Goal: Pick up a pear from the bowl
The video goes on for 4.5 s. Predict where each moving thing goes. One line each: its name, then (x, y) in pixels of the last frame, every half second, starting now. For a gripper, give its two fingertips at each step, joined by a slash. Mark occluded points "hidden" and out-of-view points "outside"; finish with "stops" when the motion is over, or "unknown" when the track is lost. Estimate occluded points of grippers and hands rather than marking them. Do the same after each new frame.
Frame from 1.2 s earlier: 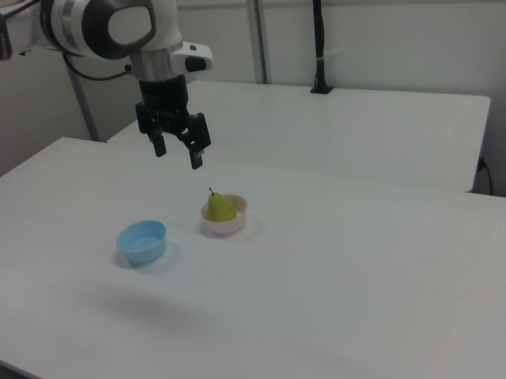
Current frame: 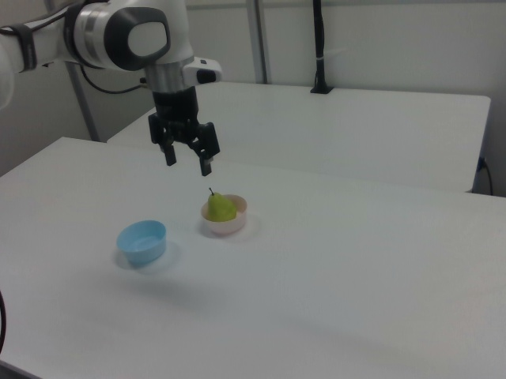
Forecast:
green pear: (221, 208) (221, 208) (221, 208) (220, 208) (223, 201) (226, 195) (236, 202) (265, 243) (281, 265) (281, 265)
gripper: (207, 174)/(175, 165) (234, 182)/(205, 173) (233, 198)/(206, 192) (236, 213)/(211, 209) (234, 211)/(217, 208) (230, 184)/(212, 181) (247, 204)/(225, 199) (288, 254)/(264, 248) (294, 264)/(268, 259) (271, 211)/(234, 202)

